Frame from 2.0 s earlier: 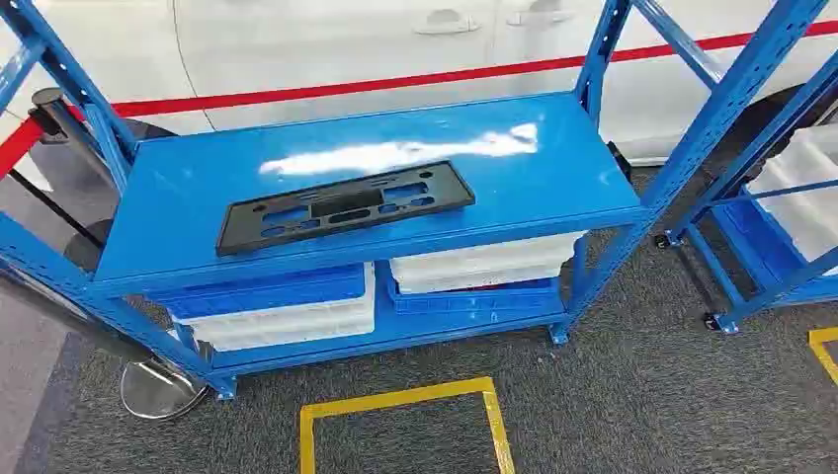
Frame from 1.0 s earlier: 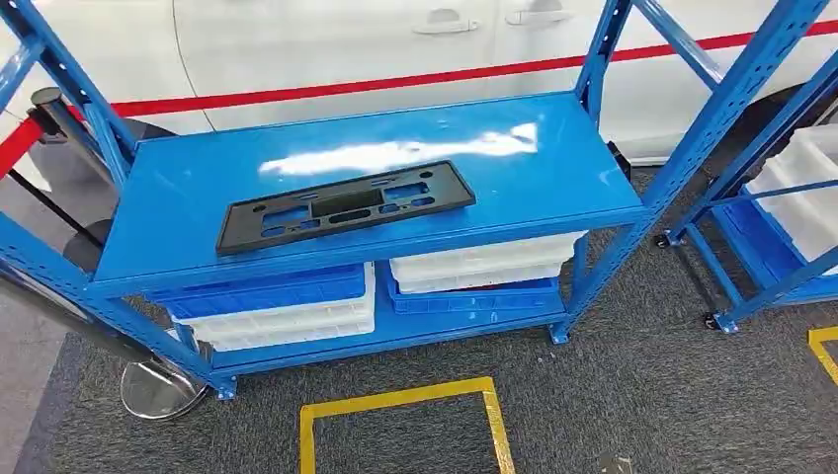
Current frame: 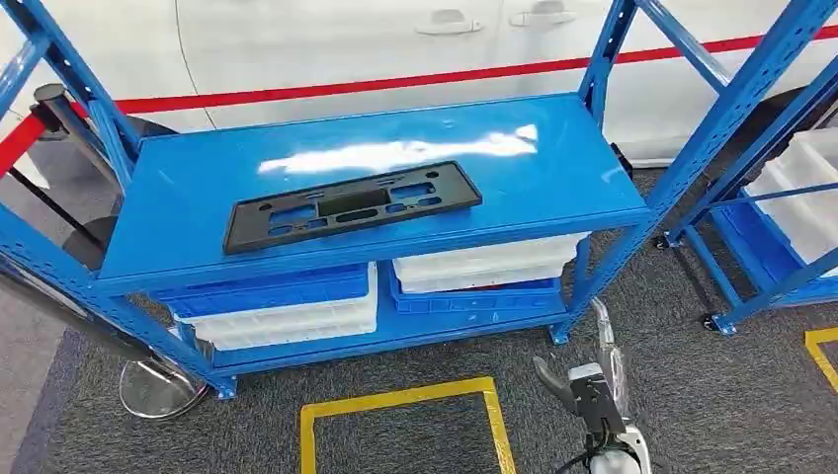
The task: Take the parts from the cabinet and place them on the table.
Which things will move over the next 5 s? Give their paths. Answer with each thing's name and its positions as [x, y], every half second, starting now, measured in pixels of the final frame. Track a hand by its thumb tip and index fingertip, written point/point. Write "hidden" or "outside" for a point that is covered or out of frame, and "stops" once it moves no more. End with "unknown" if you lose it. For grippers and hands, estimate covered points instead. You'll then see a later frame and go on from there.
black license plate holder: [352, 207] [342, 212] [351, 215] [348, 218] [359, 220] [368, 223] [363, 237] [383, 261] [371, 300] [389, 326] [372, 327]
right robot hand: [536, 359]/[596, 300] [468, 388]/[511, 294] [433, 352]/[434, 281] [371, 371]/[338, 315] [350, 387]/[308, 339] [359, 383]/[322, 332] [368, 374]/[343, 307] [371, 371]/[349, 303] [367, 376]/[344, 304] [370, 371]/[347, 299] [376, 347]/[349, 287]

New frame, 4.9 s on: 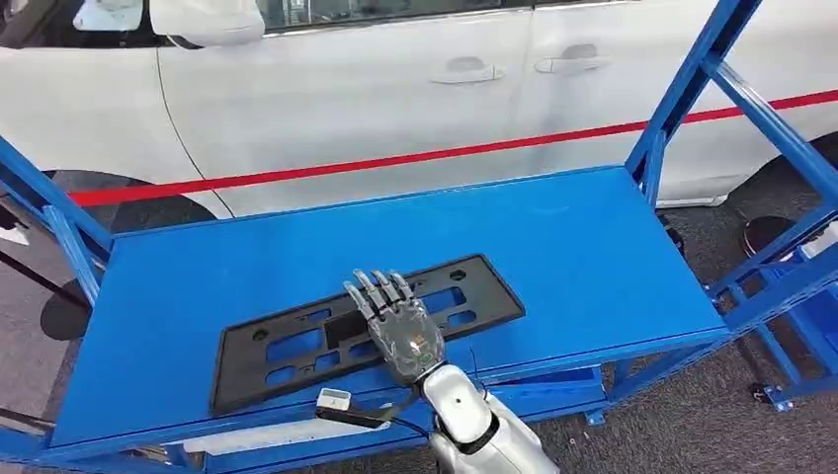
black license plate holder: [368, 333] [386, 308] [385, 300] [365, 289] [354, 284] [470, 262] [534, 270] [541, 296] [530, 305] [526, 310] [521, 314]
right robot hand: [376, 351]/[346, 284] [379, 335]/[360, 298] [381, 332]/[366, 300] [373, 327]/[361, 290] [367, 330]/[357, 288] [471, 318]/[484, 291] [534, 330]/[560, 312] [538, 359]/[567, 340] [526, 365]/[557, 342] [524, 368]/[553, 345] [522, 371]/[550, 348]

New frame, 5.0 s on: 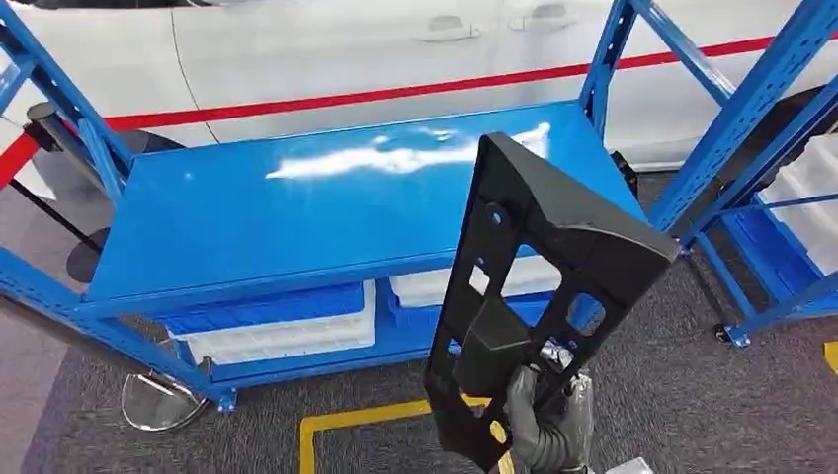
black license plate holder: [521, 314] [523, 320] [525, 326] [526, 333] [530, 341] [541, 351] [560, 364] [578, 377] [584, 379] [583, 378] [574, 374]
right robot hand: [522, 371]/[550, 348] [524, 376]/[552, 355] [525, 382]/[554, 361] [526, 388]/[557, 368] [531, 394]/[561, 375] [542, 403]/[572, 385] [562, 416]/[592, 397] [581, 432]/[609, 413] [585, 434]/[614, 417] [583, 432]/[613, 415] [573, 429]/[602, 411]

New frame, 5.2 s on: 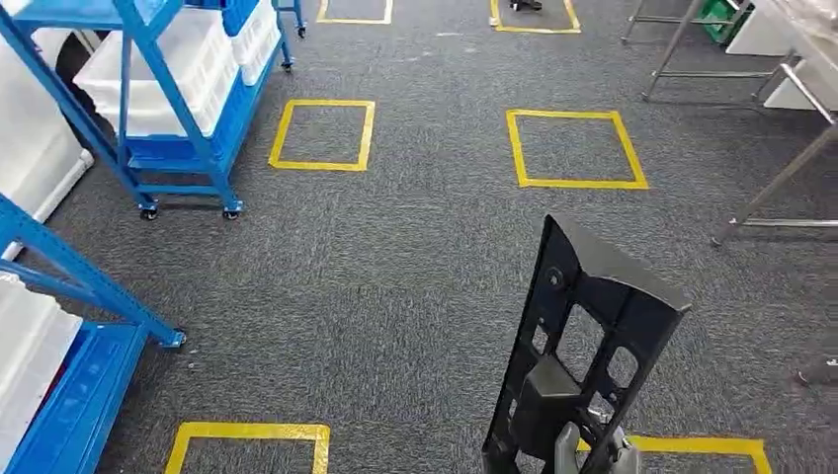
black license plate holder: [570, 372] [560, 372] [557, 371] [551, 372] [545, 369] [536, 365] [542, 364] [548, 366] [546, 368] [540, 371] [488, 386]
right robot hand: [568, 427]/[597, 409] [562, 426]/[589, 411] [557, 424]/[584, 410] [552, 426]/[579, 409] [547, 423]/[574, 406] [540, 417]/[564, 400] [545, 415]/[570, 399] [553, 418]/[577, 402] [552, 420]/[576, 405] [546, 423]/[568, 407] [499, 424]/[519, 410]

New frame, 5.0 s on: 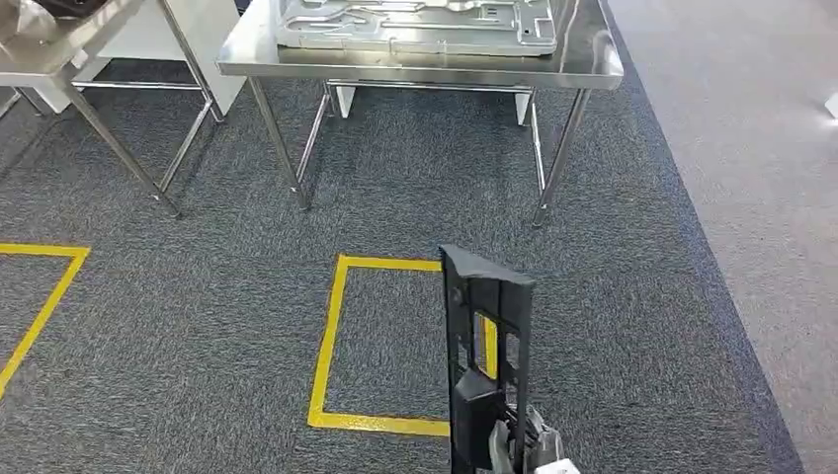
black license plate holder: [488, 386] [574, 351] [555, 275] [452, 262] [422, 272] [427, 264] [422, 265] [410, 267] [411, 262] [429, 222] [446, 221]
right robot hand: [499, 424]/[519, 410] [571, 365]/[601, 357] [547, 318]/[557, 268] [449, 288]/[439, 244] [423, 292]/[402, 254] [428, 283]/[406, 249] [420, 283]/[396, 252] [406, 285]/[384, 254] [407, 280]/[384, 249] [424, 242]/[400, 208] [439, 240]/[418, 205]

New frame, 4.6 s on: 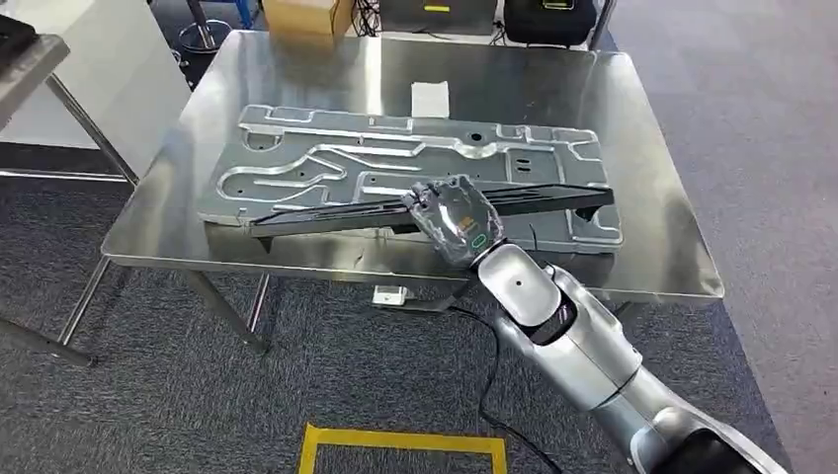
black license plate holder: [433, 212] [450, 223] [466, 234] [480, 241] [488, 243] [487, 241] [487, 222] [481, 190] [470, 155] [469, 129] [460, 114]
right robot hand: [428, 233]/[405, 198] [442, 242]/[421, 207] [456, 251]/[438, 217] [460, 264]/[446, 214] [450, 278]/[446, 204] [443, 281]/[451, 206] [440, 280]/[453, 208] [441, 283]/[452, 211] [440, 286]/[452, 214] [447, 305]/[464, 231] [460, 346]/[492, 262]

